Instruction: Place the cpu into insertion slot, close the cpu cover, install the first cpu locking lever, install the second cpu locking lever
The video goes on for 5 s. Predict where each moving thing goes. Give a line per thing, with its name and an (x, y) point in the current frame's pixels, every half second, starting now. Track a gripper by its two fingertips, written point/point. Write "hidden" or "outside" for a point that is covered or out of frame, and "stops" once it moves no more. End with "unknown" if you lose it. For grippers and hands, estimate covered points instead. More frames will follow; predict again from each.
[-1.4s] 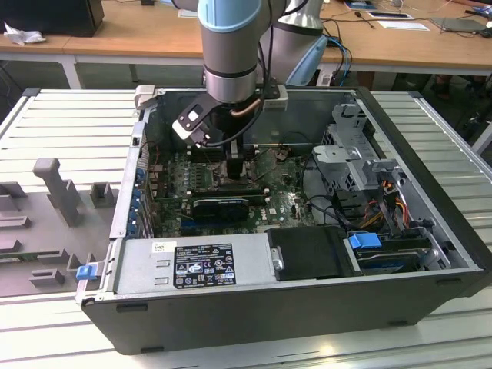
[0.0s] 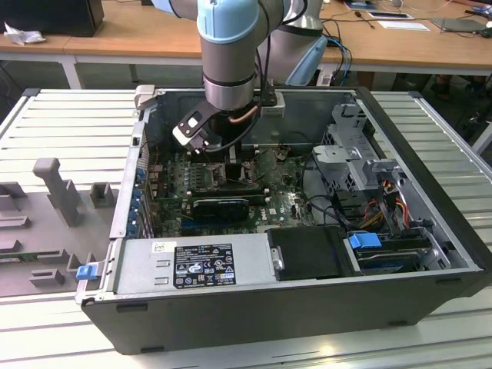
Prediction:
gripper: (233, 192)/(231, 175) (233, 193)/(231, 176) (233, 193)/(231, 176) (233, 194)/(231, 174) (233, 192)/(231, 173) (233, 186)/(232, 177) (233, 178)/(233, 178) (236, 178)/(236, 178) (237, 178)/(236, 178) (237, 177)/(237, 177) (237, 174)/(237, 174)

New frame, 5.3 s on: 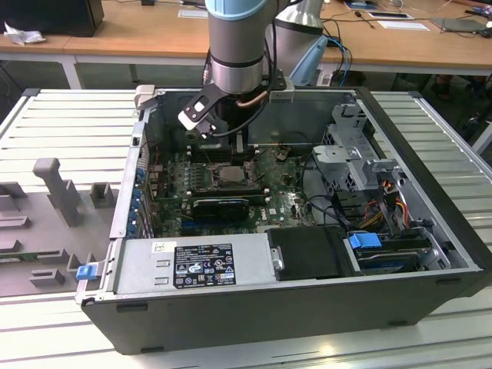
gripper: (237, 173)/(237, 173) (240, 173)/(240, 173) (241, 171)/(241, 171) (244, 170)/(244, 170) (245, 168)/(245, 168) (247, 168)/(247, 167) (250, 166)/(250, 166) (253, 165)/(253, 165) (258, 165)/(258, 164) (262, 165)/(262, 164) (263, 164)/(263, 164)

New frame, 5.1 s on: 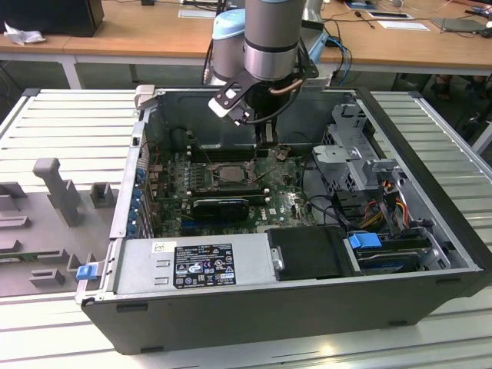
gripper: (263, 164)/(263, 164) (264, 164)/(264, 163) (270, 163)/(270, 163) (277, 163)/(277, 163) (283, 163)/(283, 162) (289, 163)/(289, 162) (289, 166)/(289, 166) (283, 167)/(283, 167) (280, 167)/(280, 167) stops

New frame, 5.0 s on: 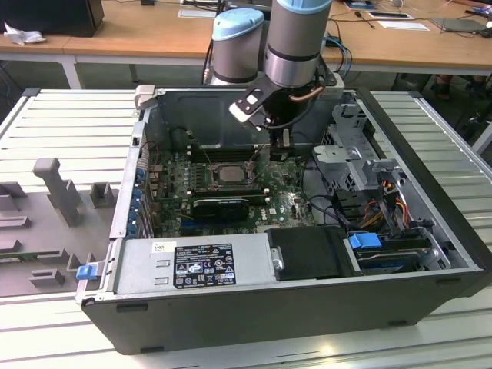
gripper: (276, 167)/(276, 167) (275, 167)/(275, 167) (273, 167)/(273, 167) (271, 167)/(271, 167) (270, 168)/(270, 167) (269, 168)/(269, 167) (268, 168)/(268, 167) stops

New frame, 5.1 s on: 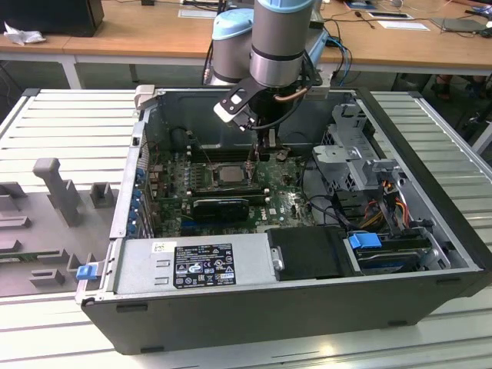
metal CPU socket cover: (252, 161) (252, 161) (252, 161) (251, 161) (251, 161) (248, 164) (243, 167) (237, 171) (233, 174) stops
gripper: (264, 168)/(264, 168) (264, 168)/(264, 168) (263, 168)/(263, 168) (263, 168)/(263, 168) (262, 168)/(262, 168) (262, 168)/(262, 168) (262, 168)/(261, 168) (258, 168)/(258, 168) (252, 172)/(251, 172) (238, 174)/(238, 174) (233, 178)/(233, 178)

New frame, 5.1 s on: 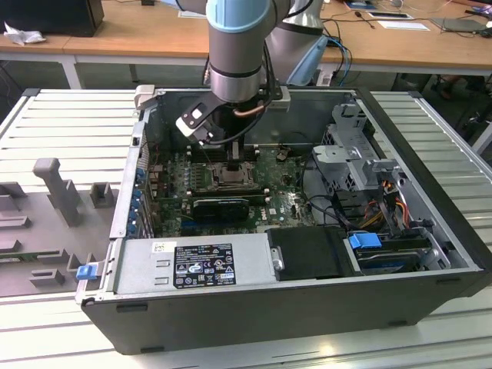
gripper: (233, 179)/(233, 179) (225, 181)/(225, 181) (224, 184)/(224, 184) (224, 181)/(224, 181) (230, 181)/(230, 180) (232, 180)/(232, 180) (232, 180)/(232, 180) (232, 178)/(232, 178) (232, 177)/(232, 177) (233, 175)/(232, 175) (233, 173)/(233, 173)

